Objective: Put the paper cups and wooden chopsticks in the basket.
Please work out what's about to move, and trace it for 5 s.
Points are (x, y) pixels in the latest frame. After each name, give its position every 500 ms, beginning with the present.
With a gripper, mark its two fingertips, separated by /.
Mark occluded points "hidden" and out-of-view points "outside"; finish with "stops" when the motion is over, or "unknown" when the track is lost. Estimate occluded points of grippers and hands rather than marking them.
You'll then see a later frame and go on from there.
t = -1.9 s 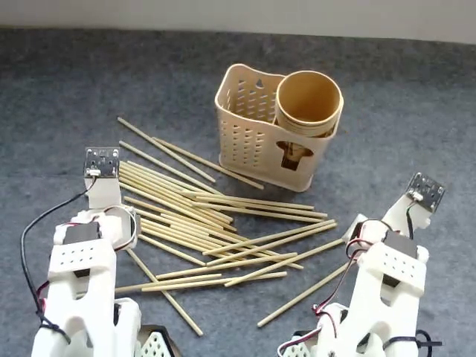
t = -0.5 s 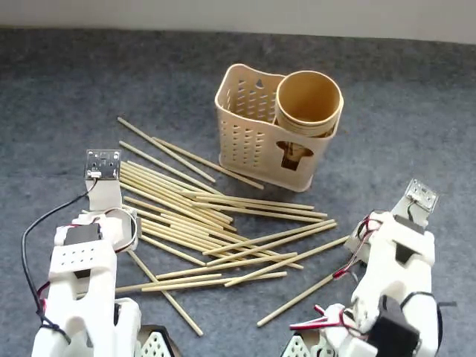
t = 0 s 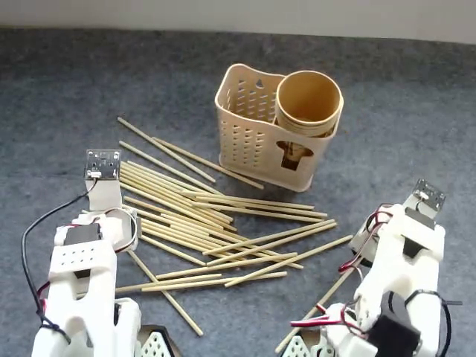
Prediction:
wooden chopstick: (324, 299) (329, 290) (345, 237) (349, 156) (325, 61) (292, 36) hidden hidden hidden hidden (263, 141)
right gripper: (359, 256)/(366, 260) (361, 242)/(368, 247) (377, 184)/(384, 190) (381, 107)/(392, 113) (355, 25)/(369, 30) (311, 0)/(324, 0) (283, 18)/(304, 15) (272, 71)/(301, 66) (288, 130)/(315, 130) (316, 183)/(339, 191) (344, 237)/(363, 253)

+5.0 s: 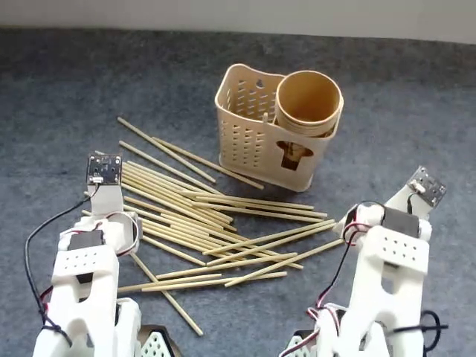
wooden chopstick: (289, 261) (289, 260) (289, 260) (290, 260) (293, 264) (300, 258) (310, 233) (332, 158) (309, 89) (291, 91) (274, 93)
right gripper: (344, 237)/(363, 253) (341, 236)/(359, 254) (342, 235)/(356, 253) (341, 235)/(352, 250) (340, 233)/(348, 243) (345, 222)/(351, 228) (356, 198)/(362, 204) (376, 116)/(383, 124) (336, 57)/(351, 64) (308, 50)/(323, 52) (279, 44)/(296, 41)

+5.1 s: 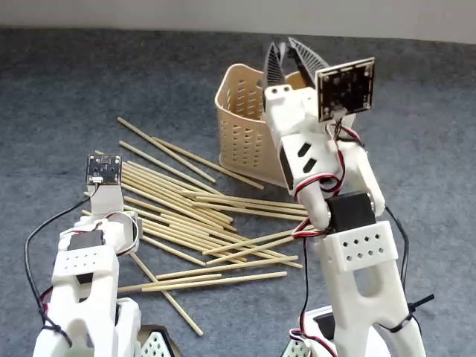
wooden chopstick: (271, 93) (264, 132) stops
wooden chopstick: (271, 244) (271, 244) (271, 244) (271, 244) (271, 244) (271, 243) (278, 246) (287, 251) (295, 251) (283, 226) (298, 136)
wooden chopstick: (269, 237) (269, 237) (269, 237) (269, 237) (269, 237) (269, 237) (269, 230) (271, 221) (271, 214) (274, 230) (274, 230)
wooden chopstick: (227, 267) (227, 267) (227, 267) (227, 267) (227, 267) (227, 267) (228, 270) (229, 274) stops
right gripper: (274, 42)/(290, 39) (281, 62)/(312, 54) (331, 121)/(360, 120) (321, 193)/(348, 199) (315, 225)/(341, 232) (315, 223)/(333, 235) (319, 220)/(332, 230) (324, 215)/(333, 223) (329, 207)/(335, 212) (303, 173)/(311, 176) (313, 89)/(324, 92)

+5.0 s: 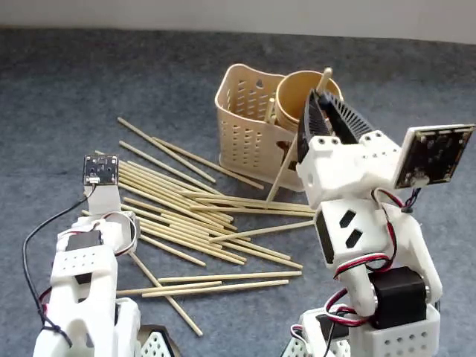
wooden chopstick: (298, 136) (301, 73) (293, 52) (276, 74) (260, 119) (257, 128) stops
right gripper: (313, 89)/(324, 92) (324, 28)/(337, 33) (313, 5)/(326, 9) (294, 24)/(309, 26) (285, 70)/(309, 69) (291, 152)/(316, 154) (294, 205)/(319, 209) (299, 216)/(321, 222) (302, 221)/(321, 230) (304, 217)/(318, 230) (308, 212)/(322, 227)

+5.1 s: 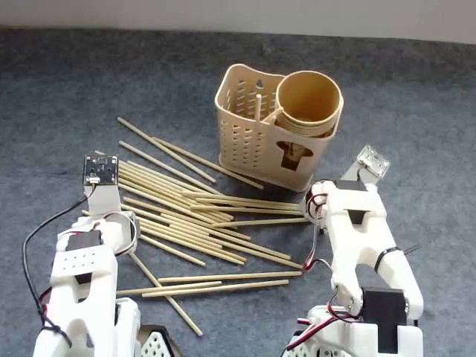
wooden chopstick: (277, 222) (279, 227) (281, 233) (284, 237) (291, 235) stops
wooden chopstick: (144, 238) (144, 238) (144, 238) (144, 238) (144, 238) (144, 238) (144, 238) (143, 236) (142, 234) (135, 235) (103, 245)
wooden chopstick: (257, 210) (256, 215) (255, 220) (255, 224) stops
wooden chopstick: (215, 289) (215, 289) (215, 289) (215, 289) (215, 289) (215, 289) (215, 289) (215, 289) (215, 289) (215, 291) (213, 301)
left gripper: (108, 237)/(118, 237) (108, 237)/(118, 237) (108, 237)/(118, 237) (108, 237)/(118, 237) (103, 234)/(114, 234) (80, 222)/(97, 219) (63, 227)/(91, 218) (71, 227)/(102, 216) (71, 227)/(99, 215) (75, 214)/(92, 208) (68, 201)/(77, 197)
right gripper: (309, 210)/(323, 227) (311, 210)/(322, 222) (313, 209)/(322, 217) (317, 207)/(324, 212) (328, 199)/(334, 205) (330, 196)/(336, 202) stops

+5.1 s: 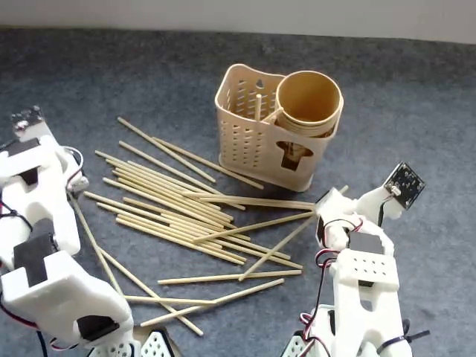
wooden chopstick: (293, 234) (293, 234) (293, 234) (293, 234) (293, 234) (298, 231) (307, 228) (316, 225) (331, 192) (351, 139) (370, 86)
wooden chopstick: (96, 247) (86, 206) (113, 125) (163, 49) (190, 24) (213, 40) (241, 65) (270, 89) (281, 98) stops
left gripper: (67, 198)/(74, 195) (54, 147)/(61, 144) (82, 61)/(90, 58) outside outside outside outside (108, 91)/(138, 88) (111, 108)/(139, 106) (116, 136)/(140, 135) (121, 164)/(141, 165)
right gripper: (330, 196)/(336, 202) (330, 196)/(336, 202) (330, 196)/(336, 202) (330, 196)/(336, 202) (330, 196)/(336, 202) (336, 194)/(342, 199) (344, 190)/(351, 196) (353, 185)/(360, 192) (369, 153)/(377, 160) (389, 103)/(399, 111) (409, 52)/(422, 61)

